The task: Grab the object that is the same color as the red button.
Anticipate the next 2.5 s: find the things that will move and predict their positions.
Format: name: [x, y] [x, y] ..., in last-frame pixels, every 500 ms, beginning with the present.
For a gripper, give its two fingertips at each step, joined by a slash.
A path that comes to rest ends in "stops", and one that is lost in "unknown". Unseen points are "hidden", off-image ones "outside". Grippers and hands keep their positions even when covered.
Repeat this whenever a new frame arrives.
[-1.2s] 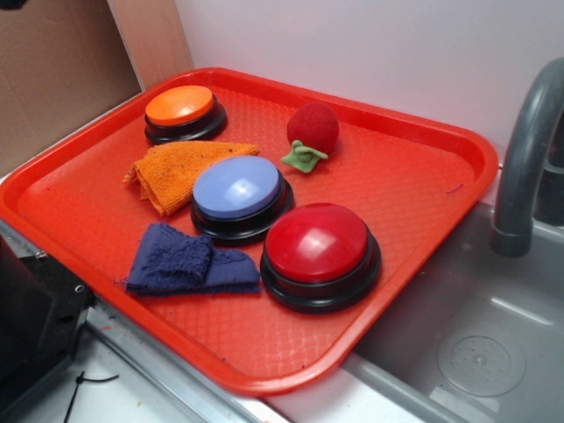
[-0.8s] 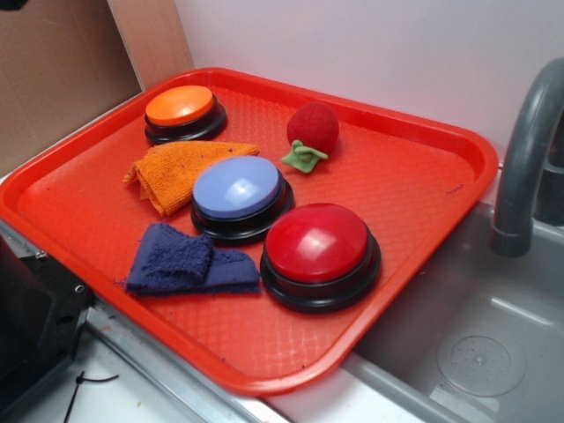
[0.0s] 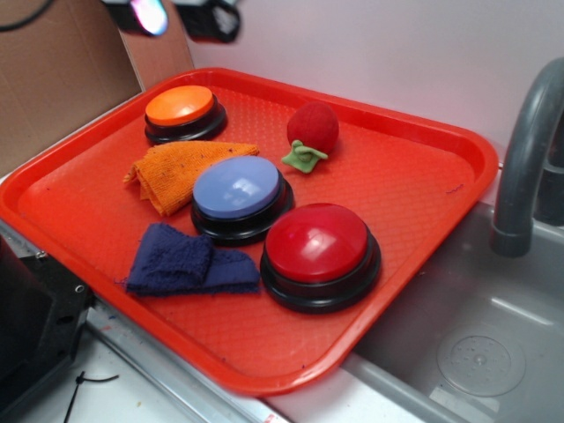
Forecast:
red plush radish with green leaves: [311, 135] [311, 135] [310, 133] [306, 128] [265, 88] [172, 28]
robot's right gripper: [151, 34]/[209, 37] [240, 93]/[305, 95] [276, 118]/[338, 122] [289, 131]/[337, 135] [270, 114]/[307, 122] [171, 19]/[205, 23]

